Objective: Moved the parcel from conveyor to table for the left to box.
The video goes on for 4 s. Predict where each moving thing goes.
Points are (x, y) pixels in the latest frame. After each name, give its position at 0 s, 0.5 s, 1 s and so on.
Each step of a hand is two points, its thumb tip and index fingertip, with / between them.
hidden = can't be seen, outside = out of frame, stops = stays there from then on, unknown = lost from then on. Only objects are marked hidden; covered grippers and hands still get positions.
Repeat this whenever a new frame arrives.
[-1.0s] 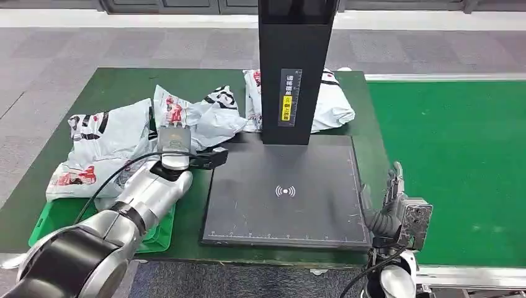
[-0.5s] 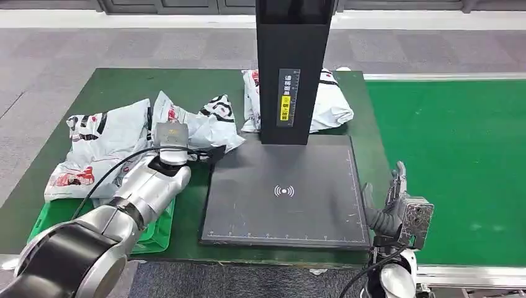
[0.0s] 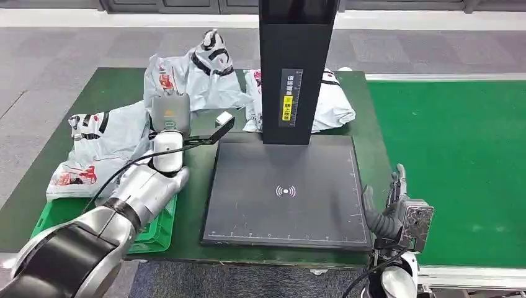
white plastic parcel with red and black print: (195, 78) (187, 52) (121, 64) (88, 93) (83, 112) (80, 128) (67, 167) (58, 174) (57, 174)
left robot hand: (187, 95)/(176, 85) (181, 76)/(168, 62) (128, 95)/(108, 81) (100, 125)/(80, 112) (95, 143)/(76, 129) (98, 158)/(80, 143) (112, 196)/(91, 184) (112, 189)/(79, 182) (107, 178)/(66, 162)
right robot hand: (368, 186)/(400, 165) (370, 187)/(402, 167) (369, 196)/(402, 175) (368, 204)/(400, 181) (370, 205)/(402, 182) (373, 207)/(406, 184) (394, 214)/(431, 193) (399, 217)/(437, 196) (400, 217)/(439, 197)

